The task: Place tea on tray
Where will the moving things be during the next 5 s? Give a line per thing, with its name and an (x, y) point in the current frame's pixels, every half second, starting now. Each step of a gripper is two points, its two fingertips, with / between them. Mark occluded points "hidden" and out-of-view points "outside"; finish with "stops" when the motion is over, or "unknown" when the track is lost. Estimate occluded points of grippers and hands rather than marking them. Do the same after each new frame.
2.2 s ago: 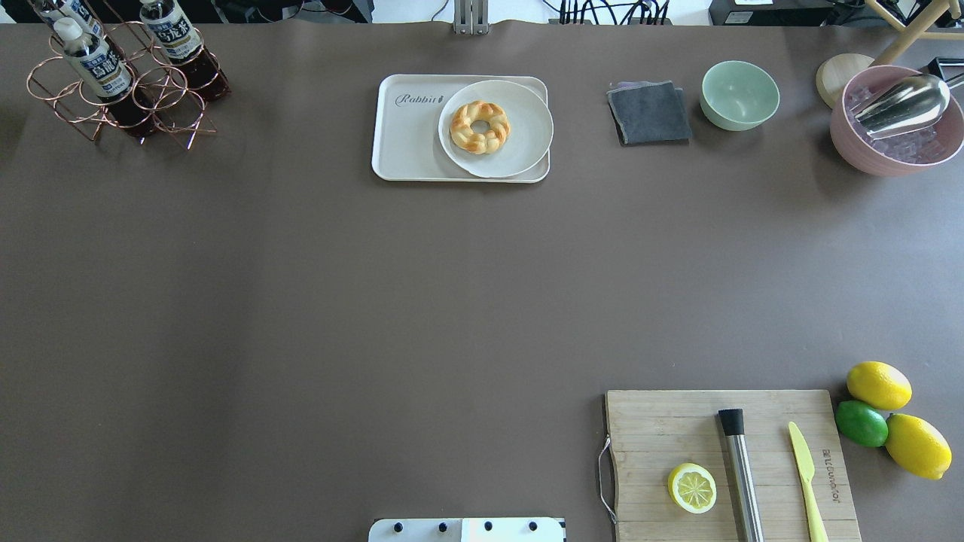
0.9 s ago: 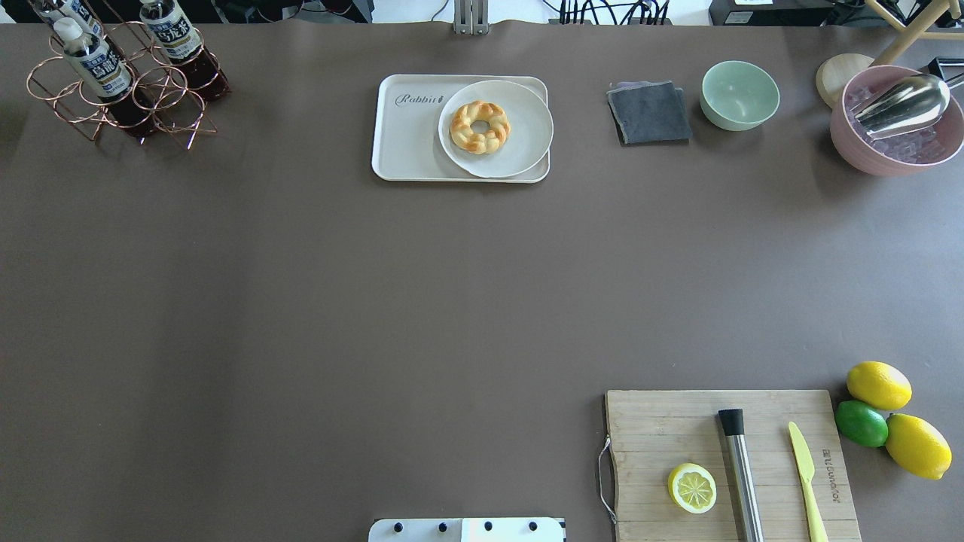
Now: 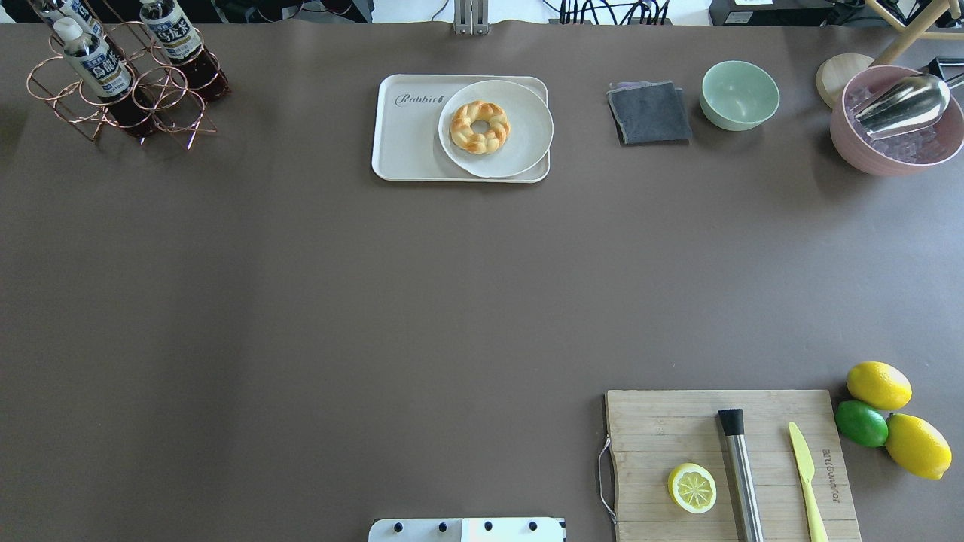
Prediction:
robot's left gripper: outside outside outside outside outside outside outside/(2, 20) outside outside/(89, 7) (36, 14)/(89, 23) (39, 24)/(83, 30)

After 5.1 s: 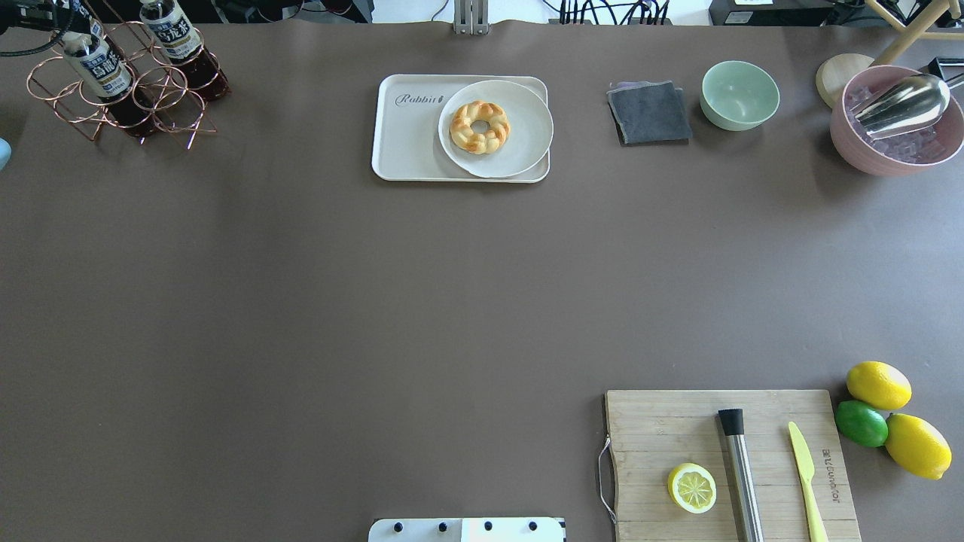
tea bottle with white cap: (107, 80) (107, 80) (108, 75) (91, 46) (70, 39) (69, 45) (207, 120) (382, 191) (455, 238) (455, 246) (456, 254)
robot's left gripper: (42, 25)/(82, 30) (45, 29)/(78, 34) (55, 28)/(75, 30) outside outside outside (152, 53)/(179, 56) (367, 130)/(393, 134) (437, 193)/(462, 198) (443, 212)/(465, 216) (426, 214)/(465, 222)

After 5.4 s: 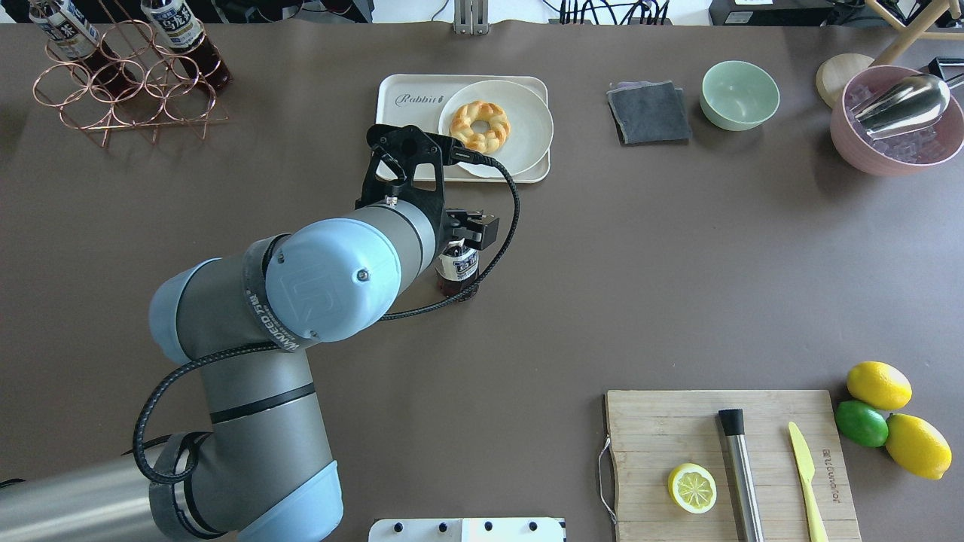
robot's left gripper: (408, 208)/(474, 222) (347, 191)/(414, 210) (229, 156)/(292, 181) (90, 129)/(148, 154) (3, 122)/(60, 149) outside/(40, 157) outside/(37, 161) outside/(36, 161) outside outside outside
robot's right gripper: outside (860, 160)/(918, 165) (647, 179)/(713, 196) (503, 236)/(571, 253) (435, 243)/(500, 257) (413, 233)/(473, 244) (423, 231)/(471, 238) (436, 226)/(461, 229) (407, 161)/(432, 163) (367, 100)/(392, 100) (362, 59)/(386, 60)

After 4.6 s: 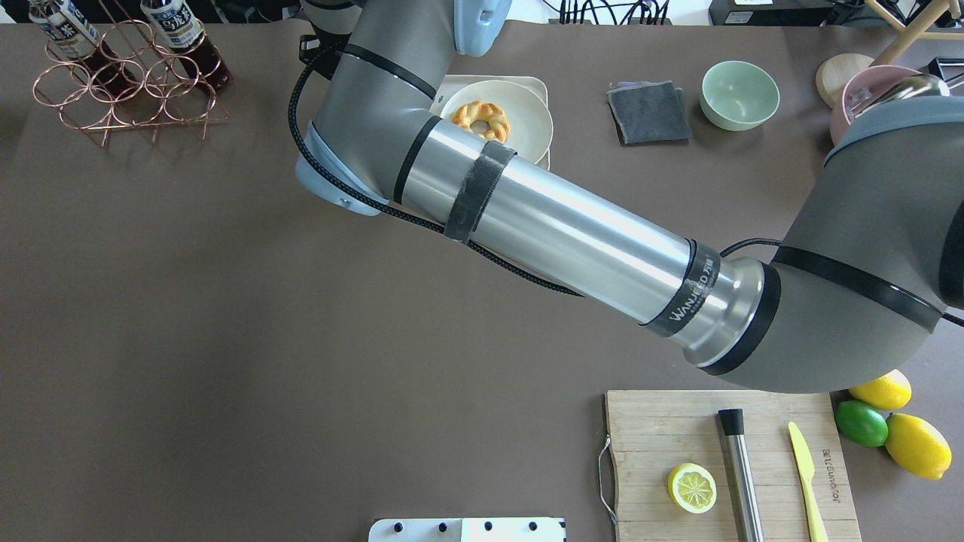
robot's right gripper: (361, 93)/(385, 94) (366, 55)/(389, 56) (385, 46)/(407, 48) (367, 38)/(422, 42) (397, 6)/(462, 5) outside (715, 31)/(773, 13) (940, 77)/outside outside outside outside

